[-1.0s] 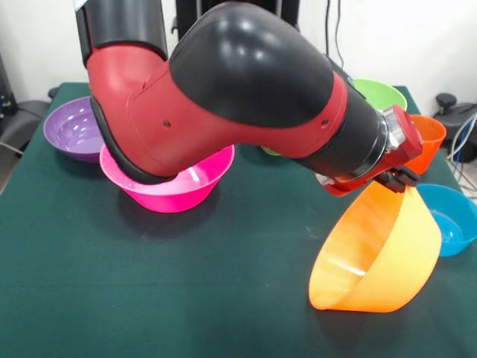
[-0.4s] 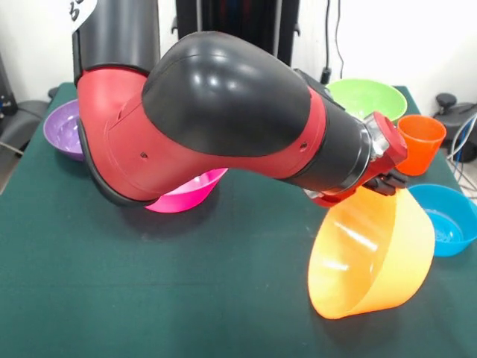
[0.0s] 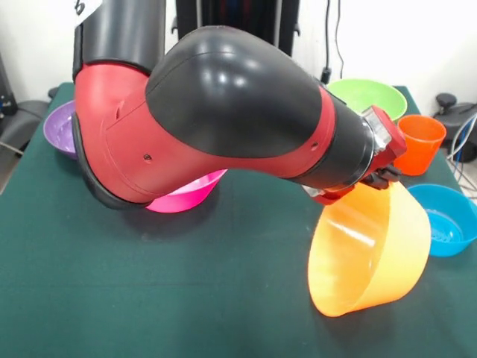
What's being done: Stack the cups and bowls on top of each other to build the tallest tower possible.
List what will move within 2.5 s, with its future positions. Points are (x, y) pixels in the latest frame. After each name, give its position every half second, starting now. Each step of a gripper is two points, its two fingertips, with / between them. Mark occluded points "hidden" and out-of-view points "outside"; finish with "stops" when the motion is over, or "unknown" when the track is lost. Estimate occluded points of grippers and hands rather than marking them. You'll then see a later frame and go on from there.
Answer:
large orange bowl: (368, 246) (360, 241) (345, 237) (310, 241) (294, 252) (293, 275)
gripper: (392, 180)/(392, 180) (364, 177)/(364, 177) (321, 182)/(321, 182) (267, 200)/(267, 200) (228, 246)/(226, 248) (267, 250)/(244, 270)

